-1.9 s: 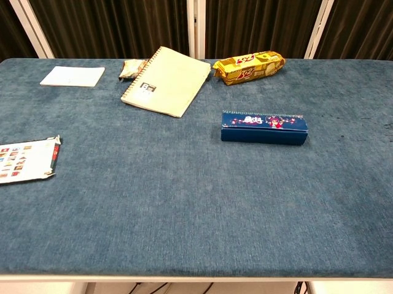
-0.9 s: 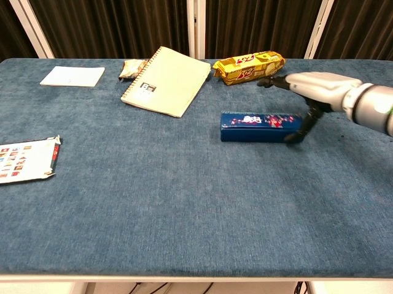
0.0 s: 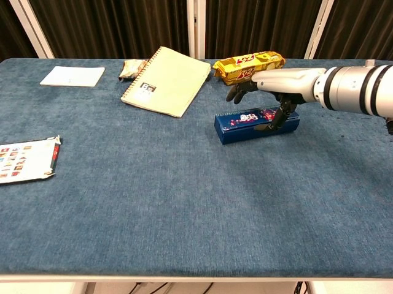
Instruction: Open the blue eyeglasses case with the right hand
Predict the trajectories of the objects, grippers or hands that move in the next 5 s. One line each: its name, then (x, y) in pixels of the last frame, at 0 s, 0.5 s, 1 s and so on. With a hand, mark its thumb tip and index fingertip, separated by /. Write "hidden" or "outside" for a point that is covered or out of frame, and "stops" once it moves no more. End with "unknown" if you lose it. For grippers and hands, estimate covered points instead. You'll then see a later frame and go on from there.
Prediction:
blue eyeglasses case: (257, 124) (257, 125) (257, 125) (252, 122) (250, 120) (245, 116) (242, 118) (261, 142) (272, 153) (270, 160) (268, 166)
wire-rimmed eyeglasses: hidden hidden hidden hidden hidden (252, 123) (251, 125) (267, 133) (275, 136) (264, 143) (256, 148)
right robot hand: (255, 128)/(235, 102) (251, 127)/(229, 111) (249, 125)/(228, 112) (242, 123)/(222, 111) (234, 110)/(216, 103) (213, 92)/(193, 65) (237, 119)/(224, 116) (299, 137)/(284, 137) (309, 124)/(293, 124) (264, 123)/(248, 125) (251, 134)/(237, 128)

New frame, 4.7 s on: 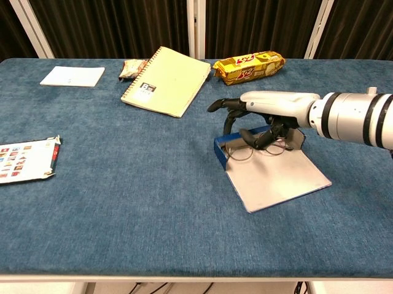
blue eyeglasses case: (268, 165) (268, 167) (268, 167) (268, 156) (251, 123) (239, 119) (241, 126) stops
wire-rimmed eyeglasses: (256, 148) (256, 148) (256, 148) (254, 139) (242, 108) (245, 128) (249, 135) (249, 135) (249, 135) (249, 131) (234, 136)
right robot hand: (241, 131)/(227, 134) (258, 137)/(243, 123) (258, 136)/(246, 130) (257, 127)/(246, 124) (246, 96)/(235, 88) (232, 92)/(224, 86) (235, 107)/(225, 80) (254, 128)/(243, 114) (252, 132)/(246, 129) (250, 128)/(247, 127) (238, 133)/(234, 131)

